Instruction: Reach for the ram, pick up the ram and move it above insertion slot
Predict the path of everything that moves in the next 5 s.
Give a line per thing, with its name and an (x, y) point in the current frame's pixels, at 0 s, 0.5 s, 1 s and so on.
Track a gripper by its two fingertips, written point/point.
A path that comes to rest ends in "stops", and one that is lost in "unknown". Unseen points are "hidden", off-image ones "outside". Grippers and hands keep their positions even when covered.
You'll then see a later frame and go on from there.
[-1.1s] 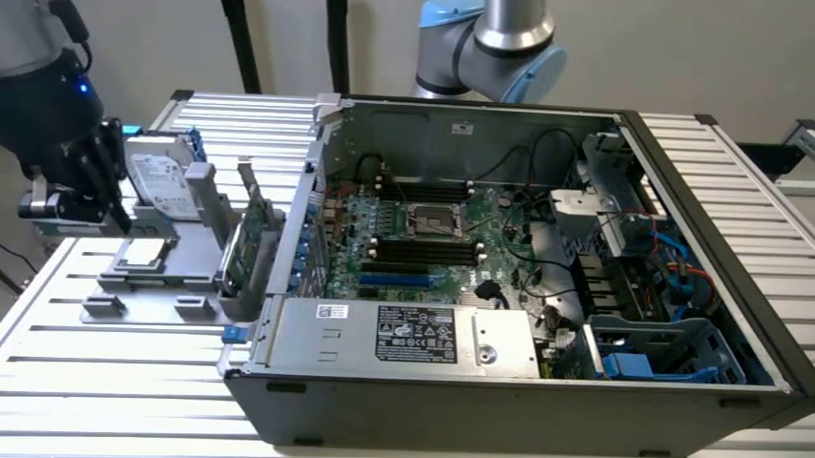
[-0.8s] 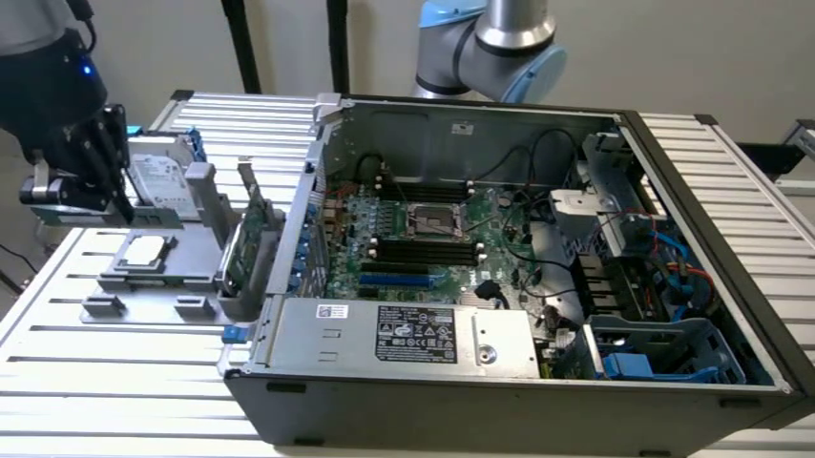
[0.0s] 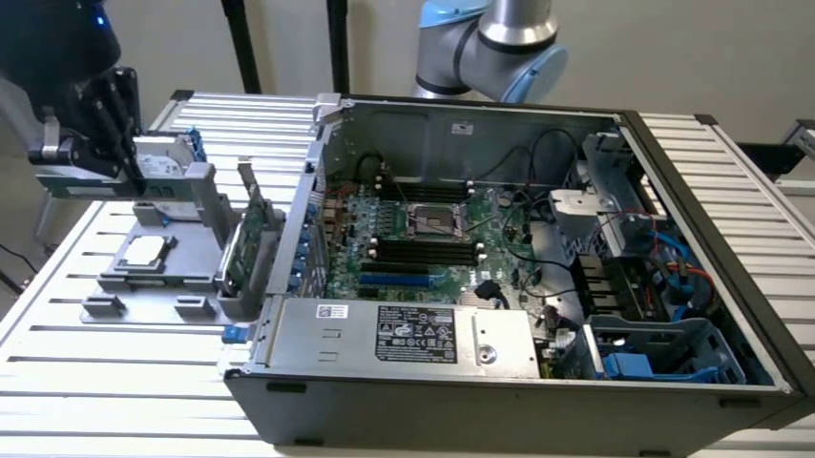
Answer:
green RAM stick: (116, 188) (128, 177) (140, 165) (155, 156) (174, 153) (193, 149) (211, 145) (229, 142) (247, 140) (265, 137) (283, 135)
gripper: (136, 191)/(135, 193) (146, 175)/(145, 177) (158, 163)/(157, 166) (176, 158)/(175, 161) (194, 154)/(193, 157) (212, 151)/(212, 154) (231, 148)/(230, 151) (248, 145)/(248, 148) (266, 143)/(266, 145) (284, 140)/(284, 143) (302, 138)/(302, 140)

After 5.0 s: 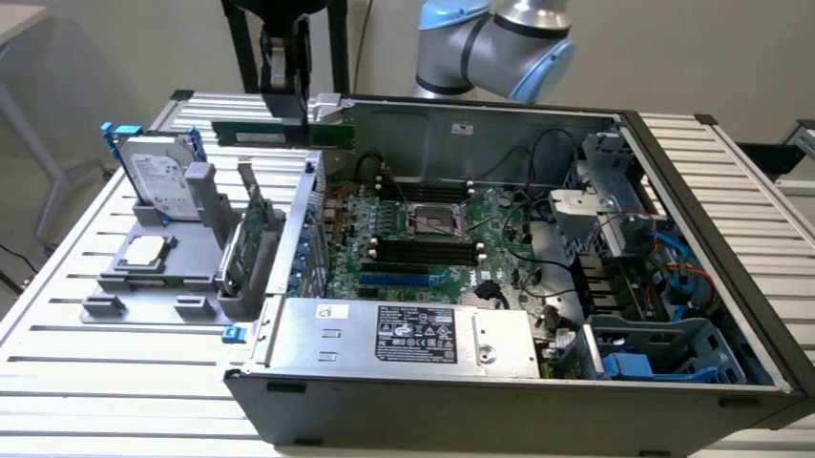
green RAM stick: (283, 135) (302, 132) (320, 130) (340, 129) (362, 127) (384, 127) (407, 126) (426, 127) (433, 129) stops
gripper: (302, 138)/(302, 140) (319, 136)/(319, 138) (337, 133)/(337, 136) (356, 132)/(356, 134) (377, 130)/(377, 133) (400, 130)/(400, 132) (422, 129)/(423, 132) (441, 130)/(442, 132) (448, 131)/(448, 133) stops

